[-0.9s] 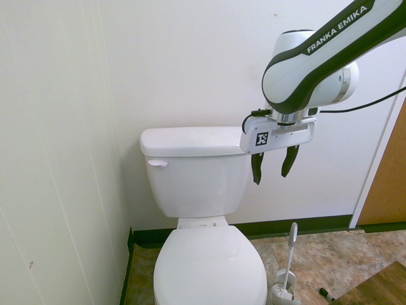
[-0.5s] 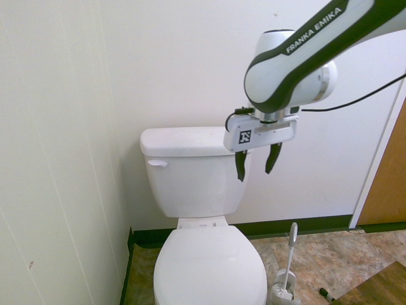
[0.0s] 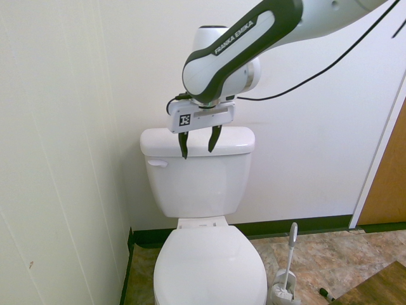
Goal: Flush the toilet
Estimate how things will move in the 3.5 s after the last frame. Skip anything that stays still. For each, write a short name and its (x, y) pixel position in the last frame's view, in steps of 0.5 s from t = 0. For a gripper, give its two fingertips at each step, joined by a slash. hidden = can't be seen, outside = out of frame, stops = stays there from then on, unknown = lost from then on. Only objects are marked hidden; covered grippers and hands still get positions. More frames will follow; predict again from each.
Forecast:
robot gripper: (185, 158)/(210, 152) (172, 159)/(196, 153) (155, 157)/(176, 152) (151, 160)/(164, 156) (153, 162)/(157, 160) (154, 167)/(156, 167) (153, 163)/(155, 163) (155, 150)/(156, 149)

